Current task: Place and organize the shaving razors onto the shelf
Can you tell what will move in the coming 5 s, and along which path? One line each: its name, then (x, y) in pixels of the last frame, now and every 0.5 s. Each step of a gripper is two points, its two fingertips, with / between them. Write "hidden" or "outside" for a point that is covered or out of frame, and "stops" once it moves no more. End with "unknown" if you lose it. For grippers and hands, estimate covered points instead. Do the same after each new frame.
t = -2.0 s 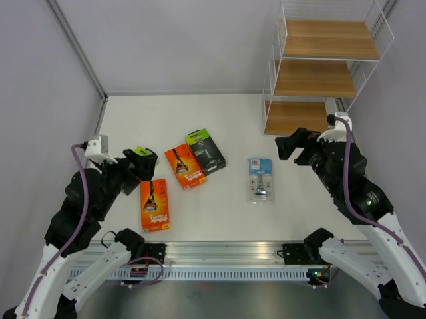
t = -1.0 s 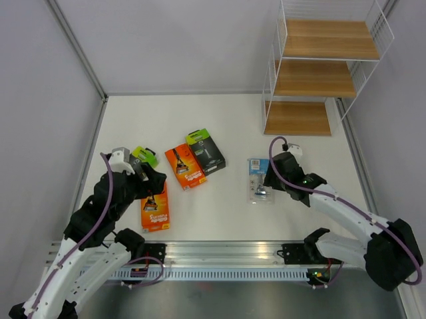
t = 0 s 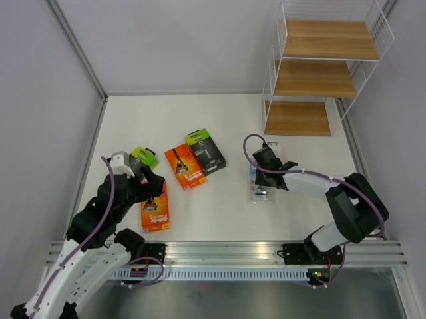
blue razor blister pack: (262, 180) (262, 176) (267, 153) (287, 97) (320, 49) (339, 16) (334, 13) (331, 19) (322, 36) (319, 41) (319, 41)
robot's right gripper: (258, 180)/(264, 180) (260, 179)/(262, 179) (262, 157)/(264, 157) (285, 98)/(288, 99) (317, 54)/(320, 56) (344, 17)/(346, 20) (339, 7)/(340, 9) (335, 14)/(337, 17) (325, 11)/(336, 26) (319, 14)/(341, 27) (285, 115)/(305, 114)

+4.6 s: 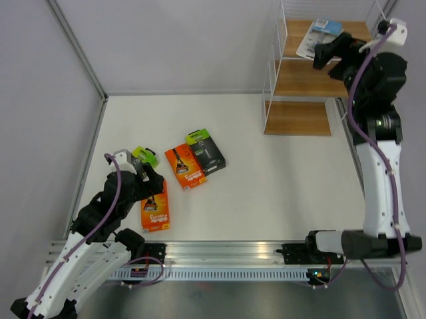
black and green razor box: (206, 152) (206, 152) (206, 152) (206, 152) (207, 153) (215, 159) (236, 174) (252, 185) stops
robot's left gripper: (140, 183)/(162, 177) (140, 183)/(162, 177) (154, 172)/(175, 165) (171, 129)/(191, 123) (186, 133)/(204, 131) (199, 145)/(213, 142) (226, 188)/(240, 187) (217, 199)/(231, 198) (215, 197)/(226, 195) (218, 194)/(228, 191) (218, 195)/(226, 193)
robot's right gripper: (318, 45)/(344, 52) (262, 150)/(279, 150) (244, 158)/(260, 160) (230, 159)/(244, 166) (220, 163)/(233, 171) (223, 164)/(236, 172) (258, 164)/(272, 174) (259, 163)/(275, 171) (259, 175)/(274, 182) (260, 179)/(275, 187) (260, 179)/(274, 187)

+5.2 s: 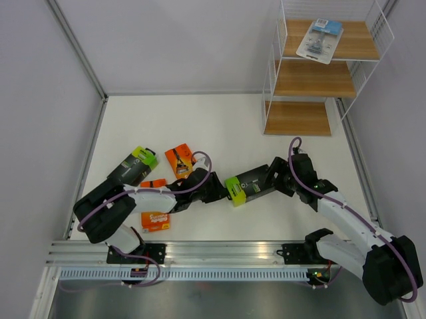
black and green razor box: (251, 185) (255, 182) (259, 174) (264, 181) (264, 182) (264, 179) (264, 178) (262, 176) (261, 170) (260, 131) (279, 117)
robot's left gripper: (222, 195)/(228, 193) (233, 188)/(233, 188) (241, 169)/(241, 169) (245, 181)/(245, 181) (248, 187)/(248, 187) (248, 190)/(248, 190) (252, 189)/(252, 189) (252, 190)/(252, 190) (236, 195)/(254, 187) (181, 186)/(197, 175) (171, 185)/(188, 175)
robot's right gripper: (259, 179)/(274, 187) (256, 178)/(270, 187) (262, 182)/(266, 199) (263, 181)/(263, 201) (263, 177)/(262, 197) (261, 174)/(260, 193) (259, 179)/(259, 196) (258, 180)/(260, 192) (256, 176)/(260, 186) (258, 142)/(266, 147) (283, 122)/(288, 130)

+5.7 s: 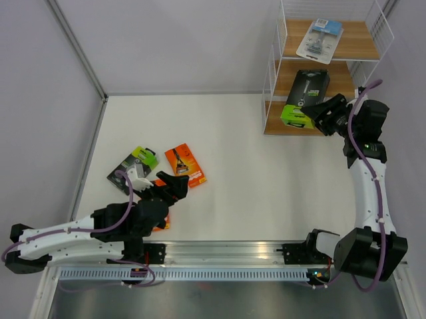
black and green razor box: (305, 98) (319, 92) (324, 86) (329, 81) (328, 84) (328, 84) (328, 84) (328, 84) (328, 84) (330, 82) (333, 81)
robot's left gripper: (169, 184)/(187, 176) (163, 184)/(181, 176) (162, 183)/(180, 175) (160, 183)/(178, 175) (160, 183)/(178, 175) (160, 183)/(178, 175) (161, 185)/(179, 176) stops
robot's right gripper: (303, 109)/(309, 117) (314, 102)/(319, 111) (324, 89)/(327, 98) (328, 80)/(330, 94) (328, 85)/(335, 104) (331, 89)/(342, 107) (306, 106)/(315, 122) (317, 95)/(320, 108) (319, 99)/(320, 105) (320, 102)/(320, 102) (342, 105)/(342, 105)

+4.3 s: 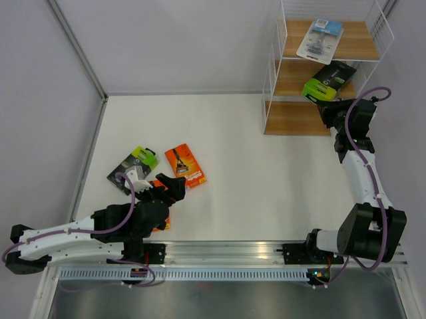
black and green razor box: (329, 82) (332, 81) (334, 81) (335, 81) (337, 81) (339, 81) (340, 81) (339, 79) stops
robot's left gripper: (164, 185)/(183, 177) (165, 185)/(184, 177) (165, 185)/(185, 177) (166, 185)/(186, 177) (166, 185)/(186, 177) (165, 185)/(185, 176) (164, 184)/(183, 175) (163, 183)/(182, 174) (162, 183)/(182, 174) (160, 183)/(179, 173) (154, 186)/(172, 176)
robot's right gripper: (319, 102)/(319, 103) (336, 105)/(336, 105) (348, 102)/(348, 102) (351, 100)/(351, 100) (357, 104)/(357, 104) (358, 105)/(358, 105) (355, 103)/(355, 103) (353, 99)/(353, 99) (355, 97)/(355, 97) (351, 95)/(349, 100) (352, 94)/(348, 115)

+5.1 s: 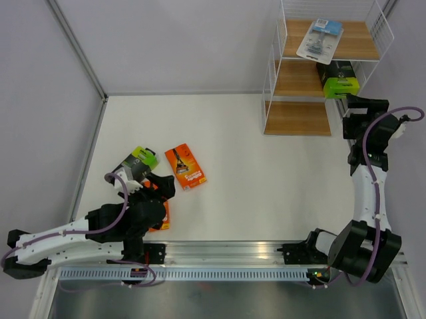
black and green razor box: (132, 170) (132, 170) (132, 170) (132, 170) (144, 159) (158, 147) (174, 136) (189, 136) (199, 137) stops
robot's left gripper: (153, 186)/(171, 176) (155, 166)/(175, 153) (116, 174)/(129, 154) (110, 186)/(122, 167) (127, 176)/(137, 164) (136, 153)/(150, 147) (152, 138)/(166, 138) (163, 133)/(176, 138) (186, 133)/(196, 143) (178, 120)/(194, 129) (202, 114)/(218, 114)
robot's right gripper: (349, 96)/(346, 117) (294, 122)/(302, 139) (236, 151)/(250, 157) (217, 159)/(230, 161) (216, 158)/(229, 161) (200, 133)/(214, 133) (198, 134)/(211, 136) (220, 136)/(230, 138) (230, 138)/(237, 141) (225, 147)/(232, 149) (232, 150)/(241, 151)

